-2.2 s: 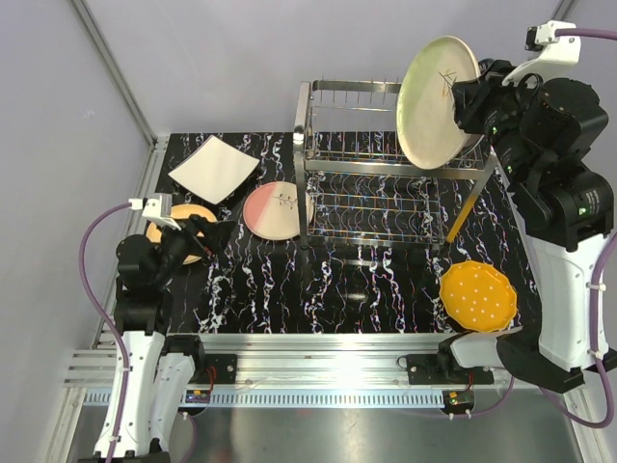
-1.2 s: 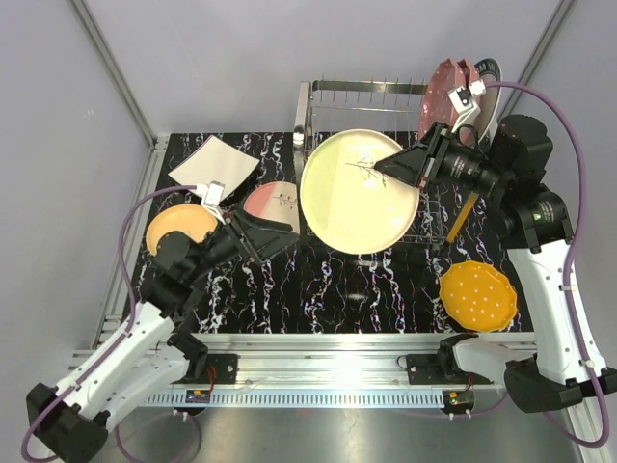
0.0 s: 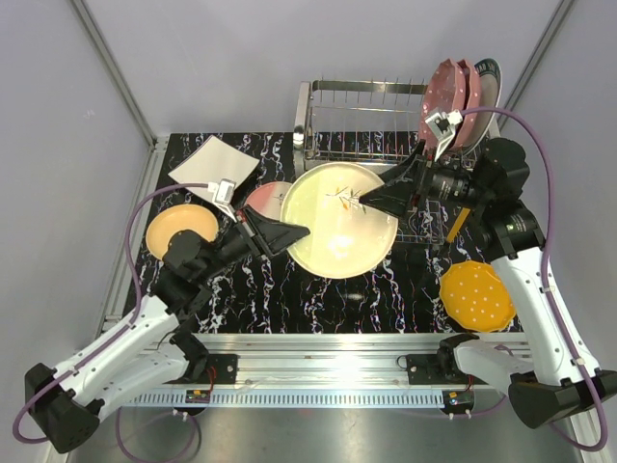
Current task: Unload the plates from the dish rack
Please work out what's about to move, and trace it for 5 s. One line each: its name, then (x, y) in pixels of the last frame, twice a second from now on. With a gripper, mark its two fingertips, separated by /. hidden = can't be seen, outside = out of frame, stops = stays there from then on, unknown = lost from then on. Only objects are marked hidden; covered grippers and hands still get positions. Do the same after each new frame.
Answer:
green and cream plate with twig pattern: (339, 220) (289, 192) (243, 148) (219, 136) (241, 168) (263, 191) (268, 197) (276, 197) (281, 199) (280, 206) (280, 209)
robot's left gripper: (306, 226)/(306, 226) (257, 206)/(257, 206) (215, 161)/(214, 160) (188, 148)/(188, 146) (220, 179)/(221, 177) (243, 193)/(245, 191) (249, 197)/(251, 196) (260, 196)/(262, 194) (257, 205)/(265, 200) (251, 218)/(267, 210) (239, 208)/(261, 203)
robot's right gripper: (361, 197)/(368, 183) (377, 209)/(394, 181) (381, 253)/(396, 223) (383, 277)/(394, 246) (390, 269)/(406, 241) stops

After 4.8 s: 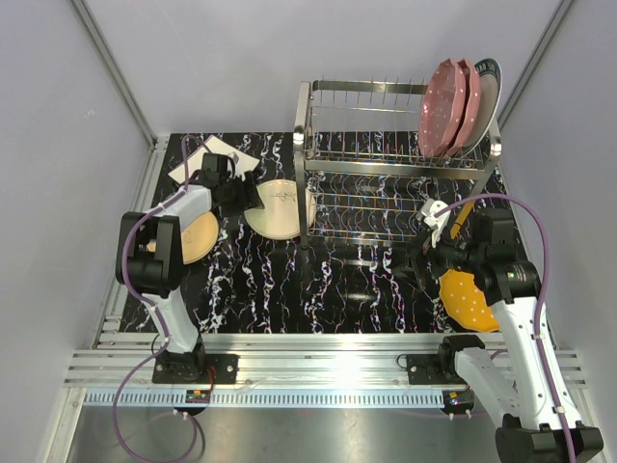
robot's left gripper: (243, 213)/(263, 207) (217, 181)/(248, 178) (197, 199)/(231, 199) (189, 215)/(224, 214) (196, 213)/(230, 215) (210, 194)/(241, 204) (240, 180)/(265, 198) (290, 152)/(318, 174) (355, 91)/(387, 109) (411, 101)/(437, 108) (437, 115)/(455, 122)
robot's right gripper: (393, 270)/(410, 242) (397, 268)/(416, 240) (411, 209)/(439, 184) (423, 120)/(457, 104) (442, 115)/(484, 108) (451, 140)/(497, 130) (451, 157)/(496, 147) (464, 199)/(510, 188) (438, 264)/(473, 245) (429, 274)/(459, 253) (423, 277)/(451, 256)

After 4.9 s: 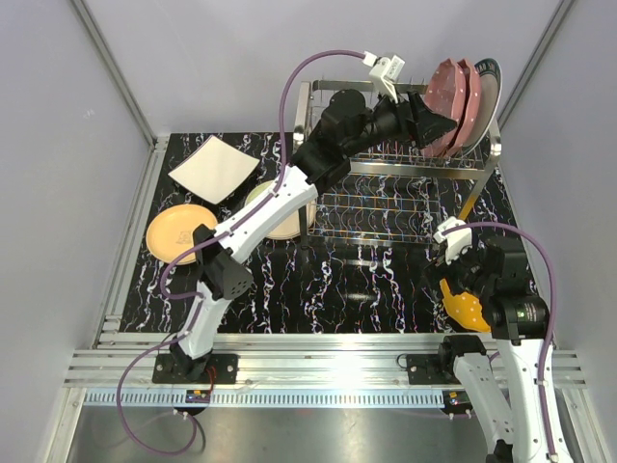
pink polka-dot scalloped plate: (443, 108) (443, 108) (444, 108) (445, 107) (445, 106) (440, 101) (440, 96) (438, 92) (433, 85) (420, 69) (408, 52)
robot's left gripper: (436, 115)/(454, 121) (442, 119)/(456, 125) (447, 125)/(458, 134) (452, 127)/(454, 129) (454, 121)/(456, 122) (446, 99)/(447, 99) (441, 83)/(443, 83) (439, 77)/(441, 77) (435, 71)/(436, 71) (421, 51)/(422, 50) (405, 27)/(407, 27)
robot's right gripper: (423, 277)/(451, 256) (423, 275)/(452, 255) (423, 275)/(452, 255) (423, 275)/(452, 254) (423, 274)/(452, 254) (423, 274)/(452, 254) (423, 274)/(452, 254) (423, 275)/(452, 255) (420, 278)/(447, 255) (421, 251)/(449, 223) (429, 170)/(464, 145)

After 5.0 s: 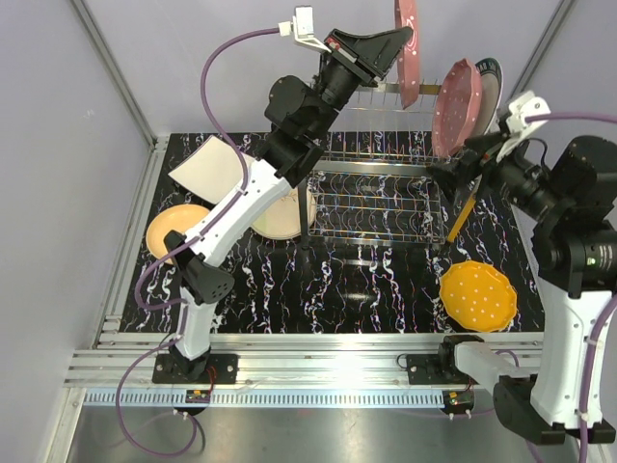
pink polka-dot scalloped plate: (407, 51) (406, 54) (402, 58) (401, 65) (401, 77) (400, 99) (404, 71) (389, 77) (366, 173) (355, 238) (356, 279)
robot's left gripper: (405, 26)/(406, 25) (403, 23)/(405, 22) (403, 34)/(404, 33) (396, 39)/(397, 38) (392, 45)/(398, 40) (356, 37)/(363, 30) (297, 76)/(319, 77) (243, 133)/(275, 148) (199, 184)/(236, 201) (192, 201)/(230, 215) (195, 212)/(232, 224)
robot's right gripper: (429, 164)/(464, 139) (394, 143)/(428, 114) (381, 127)/(420, 104) (396, 91)/(409, 87) (413, 87)/(425, 84) (423, 82)/(431, 82) (435, 53)/(441, 56) (419, 58)/(423, 61) (388, 136)/(390, 134) (365, 202)/(366, 198) (358, 246)/(359, 241)

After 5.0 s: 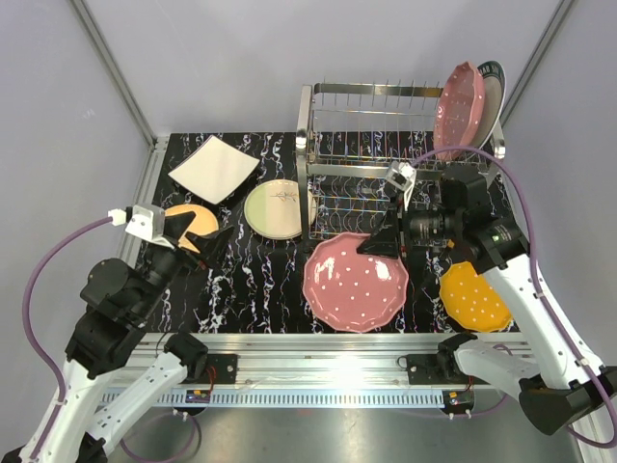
pink polka-dot scalloped plate: (356, 283) (355, 299) (355, 302) (363, 306) (393, 305) (422, 298) (442, 292) (461, 287) (468, 282) (475, 277) (480, 275)
robot's left gripper: (195, 213)/(232, 225) (204, 221)/(239, 232) (207, 226)/(241, 236) (223, 236)/(254, 246) (281, 265)/(298, 279) (284, 264)/(300, 282) (277, 260)/(293, 283) stops
robot's right gripper: (358, 248)/(359, 243) (355, 270)/(357, 266) (350, 277)/(352, 272) (357, 282)/(359, 276) (387, 281)/(390, 275) (423, 272)/(428, 266) (447, 264)/(454, 261) (470, 262)/(478, 261) (486, 258)/(494, 257) (496, 257)/(505, 258) (500, 255)/(507, 256)

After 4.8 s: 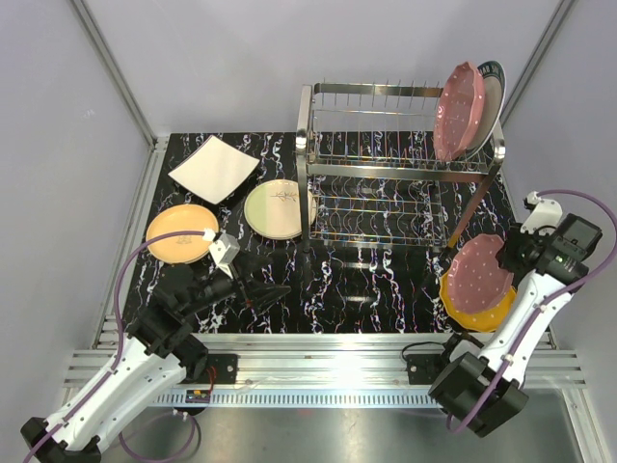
pink polka-dot scalloped plate: (480, 274) (479, 277) (479, 281) (474, 279) (470, 278) (464, 287) stops
yellow polka-dot scalloped plate: (478, 296) (478, 296) (478, 296) (472, 292) (465, 289) stops
robot's left gripper: (273, 260)/(290, 286) (273, 260)/(290, 286) (273, 260)/(290, 286) (273, 260)/(290, 286) (273, 261)/(290, 286) (274, 261)/(291, 286) (274, 261)/(291, 286) (269, 248)/(289, 272) (302, 203)/(322, 226) (298, 205)/(320, 228) (309, 175)/(333, 197)
robot's right gripper: (499, 255)/(507, 256) (497, 256)/(504, 257) (496, 263)/(503, 264) (496, 262)/(502, 262) (492, 266)/(498, 267) (485, 279)/(497, 281) (483, 285)/(502, 287) (492, 264)/(527, 264) (478, 262)/(511, 259) (484, 212)/(533, 198) (496, 188)/(536, 184)

